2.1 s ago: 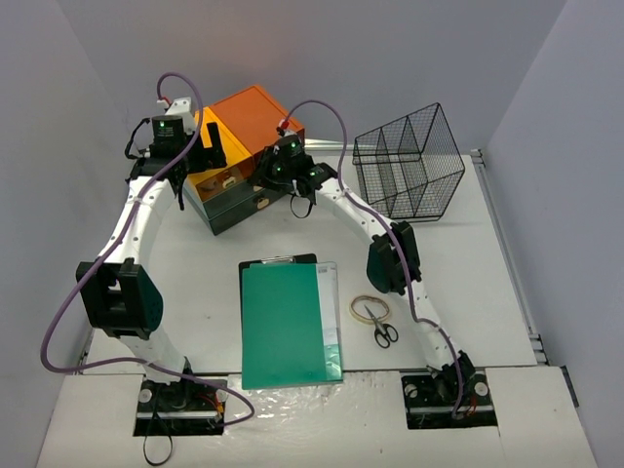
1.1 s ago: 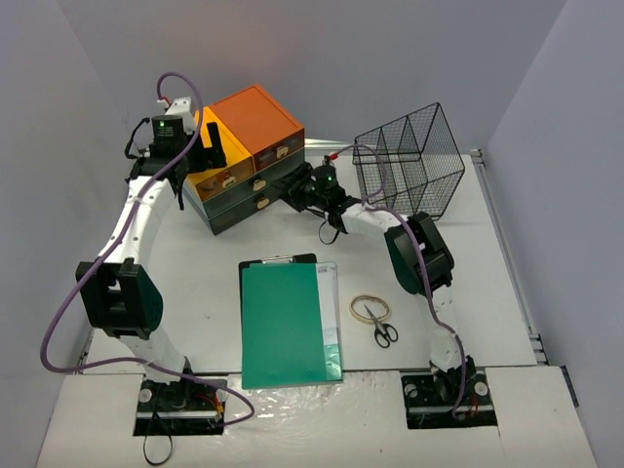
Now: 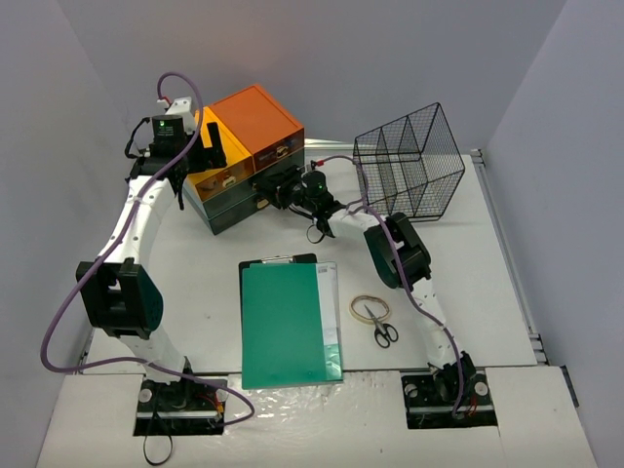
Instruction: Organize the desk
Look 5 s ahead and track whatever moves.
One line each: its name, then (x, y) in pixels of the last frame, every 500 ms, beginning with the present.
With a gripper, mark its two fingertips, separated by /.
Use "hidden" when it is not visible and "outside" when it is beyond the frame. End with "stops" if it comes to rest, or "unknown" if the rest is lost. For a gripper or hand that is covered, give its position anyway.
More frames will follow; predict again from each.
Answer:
beige tape roll: (370, 309) (370, 309) (370, 309) (370, 309) (370, 309) (370, 309) (370, 309) (370, 309) (370, 307) (370, 303) (367, 295)
wide translucent drawer: (247, 173) (249, 175) (264, 192) (270, 199) stops
robot's right gripper: (254, 181)/(256, 187) (258, 187)/(259, 192) (277, 209)/(279, 212) (281, 215)/(286, 219) (283, 225)/(300, 230) (349, 263)/(364, 262) (367, 294)/(379, 292) (358, 306)/(369, 302) (347, 315)/(357, 312) (346, 313)/(355, 310) (351, 304)/(352, 304)

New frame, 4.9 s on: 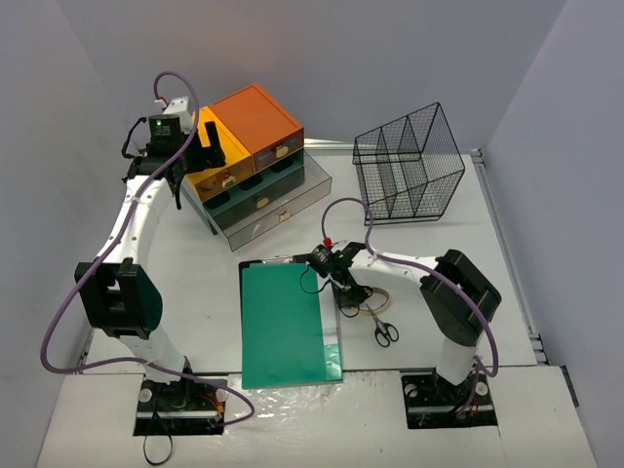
beige tape roll: (371, 300) (341, 260) (312, 219) (281, 197) (274, 195) (272, 195) (278, 196) (283, 198) (281, 197) (271, 190) (258, 179)
wide translucent drawer: (271, 200) (271, 200) (271, 200) (271, 200) (271, 200) (271, 200) (271, 200) (271, 200) (270, 198) (259, 187) (248, 174)
robot's right gripper: (351, 305)/(353, 304) (348, 298)/(348, 298) (311, 222)/(312, 222) (263, 190)/(264, 190) (252, 191)/(253, 191) (255, 199)/(256, 199) (250, 200)/(266, 196) (273, 189)/(295, 187) (294, 228)/(314, 227) (278, 209)/(298, 209) (259, 192)/(278, 194)

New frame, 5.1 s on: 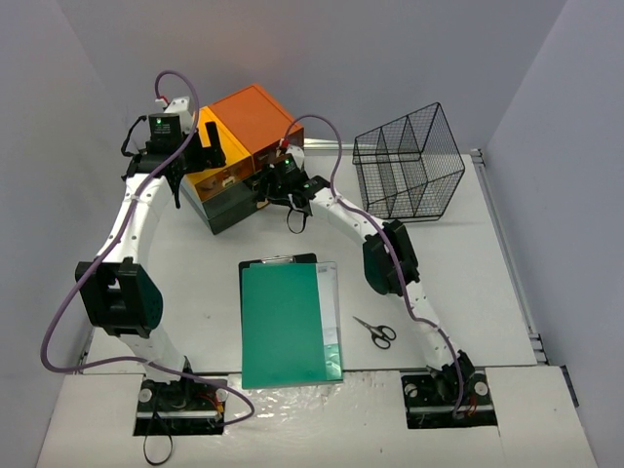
wide translucent drawer: (251, 191) (251, 191) (251, 191) (251, 191) (251, 191) (251, 191) (251, 191) (250, 190) (252, 193) (259, 202) (269, 214)
robot's right gripper: (258, 194)/(277, 197) (267, 209)/(282, 217) (262, 194)/(268, 206) (259, 192)/(262, 202) (258, 196)/(260, 203) (258, 199)/(261, 207) (258, 199)/(261, 208) (256, 199)/(258, 204) (257, 199)/(259, 203) (272, 214)/(274, 218) (282, 227)/(283, 228)

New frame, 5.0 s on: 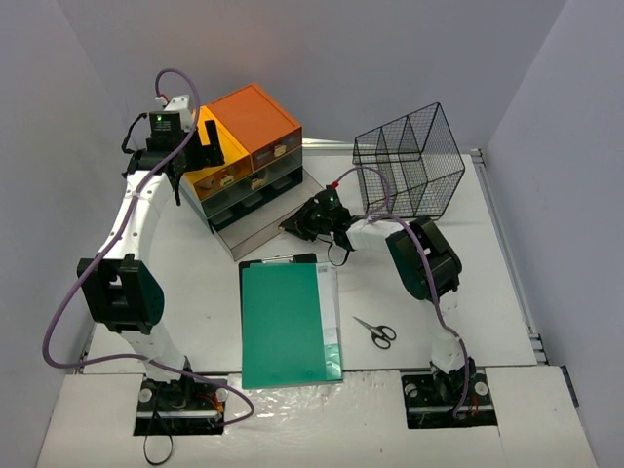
robot's right gripper: (281, 227)/(283, 229) (274, 226)/(287, 229) (335, 254)/(349, 252) (367, 298)/(382, 296) (370, 335)/(384, 335) (377, 339)/(391, 341) (377, 337)/(390, 341) (375, 342)/(389, 347) (374, 336)/(388, 341) (374, 334)/(388, 340) (360, 322)/(374, 328)

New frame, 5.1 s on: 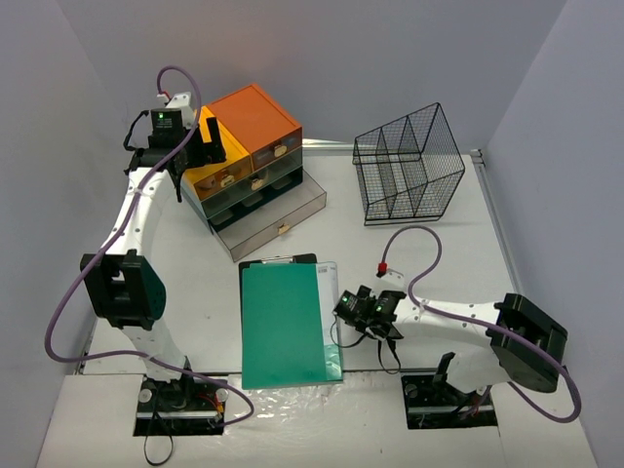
black-handled scissors: hidden (349, 292) (350, 292) (350, 292) (350, 292) (350, 292) (350, 291) (350, 291) (337, 273) (314, 243) (290, 217)
robot's right gripper: (357, 318)/(371, 324) (339, 290)/(353, 295) (354, 276)/(366, 278) (363, 281)/(375, 278) (353, 291)/(364, 287) (350, 298)/(360, 295) (348, 300)/(356, 298) (348, 300)/(351, 299) (333, 273)/(337, 273) (292, 241)/(296, 241) (263, 204)/(266, 205)

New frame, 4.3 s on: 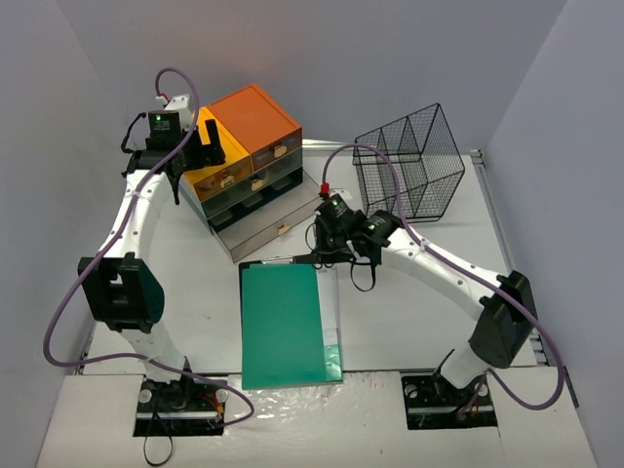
black-handled scissors: (322, 252) (298, 226) (274, 200) (273, 205) (272, 212) (265, 219) (264, 220) (264, 220) (255, 209) (249, 200) hidden
wide translucent drawer: (269, 214) (269, 214) (269, 214) (269, 214) (269, 214) (269, 214) (269, 214) (269, 214) (260, 204) (254, 195) (248, 188)
robot's right gripper: (318, 257)/(322, 257) (275, 218)/(278, 219) (258, 202)/(261, 203) (260, 202)/(262, 204) (265, 214)/(268, 216) (255, 205)/(267, 212) (280, 211)/(288, 215) (296, 239)/(296, 240) (278, 215)/(278, 215) (275, 203)/(275, 204) (263, 195)/(264, 196)

